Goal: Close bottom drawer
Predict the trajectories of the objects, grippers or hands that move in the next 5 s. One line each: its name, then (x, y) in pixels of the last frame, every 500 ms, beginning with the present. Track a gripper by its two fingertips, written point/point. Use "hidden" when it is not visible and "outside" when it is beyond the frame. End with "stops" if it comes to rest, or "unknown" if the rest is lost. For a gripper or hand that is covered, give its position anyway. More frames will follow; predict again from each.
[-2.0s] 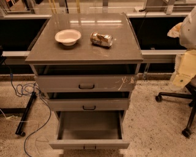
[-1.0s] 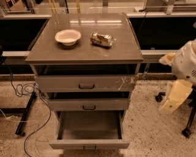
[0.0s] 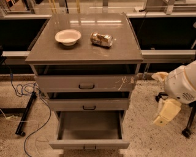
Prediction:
white gripper with yellow fingers: (152, 76)/(154, 124) (138, 95)/(136, 127) (132, 109)/(129, 127) (130, 119)/(129, 126) (128, 123)/(127, 126) (127, 124)/(126, 128) (122, 127)/(121, 130) (119, 131)/(118, 134) (117, 133)/(116, 136) (115, 136)/(115, 138) (113, 139)/(113, 142)

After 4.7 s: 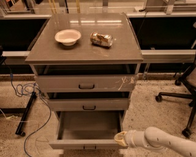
gray drawer with black handle: (89, 130) (89, 130) (89, 130) (89, 130) (89, 130) (89, 130) (89, 130) (90, 126) (90, 122) (90, 121) (90, 121)
white gripper with yellow fingers: (115, 136)/(115, 139) (113, 141)/(112, 143) (110, 148)/(110, 151) (105, 150)/(105, 152) (103, 151)/(103, 153) (104, 150)/(102, 154) (105, 146)/(101, 156) (106, 139)/(100, 156) (102, 132)/(98, 143) (98, 128)/(96, 132) (101, 127)/(96, 138)

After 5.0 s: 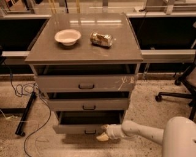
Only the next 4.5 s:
gray drawer with black handle: (90, 121) (90, 121) (90, 121) (90, 121) (90, 121) (90, 121) (90, 121) (90, 120) (90, 118) (90, 115)
white gripper with yellow fingers: (101, 127)/(96, 138) (105, 126)/(98, 144) (108, 126)/(99, 150) (104, 131)/(98, 145) (100, 136)/(99, 139) (100, 132)/(100, 135) (100, 131)/(100, 133) (101, 130)/(99, 134) (101, 125)/(97, 136) (101, 120)/(95, 137)

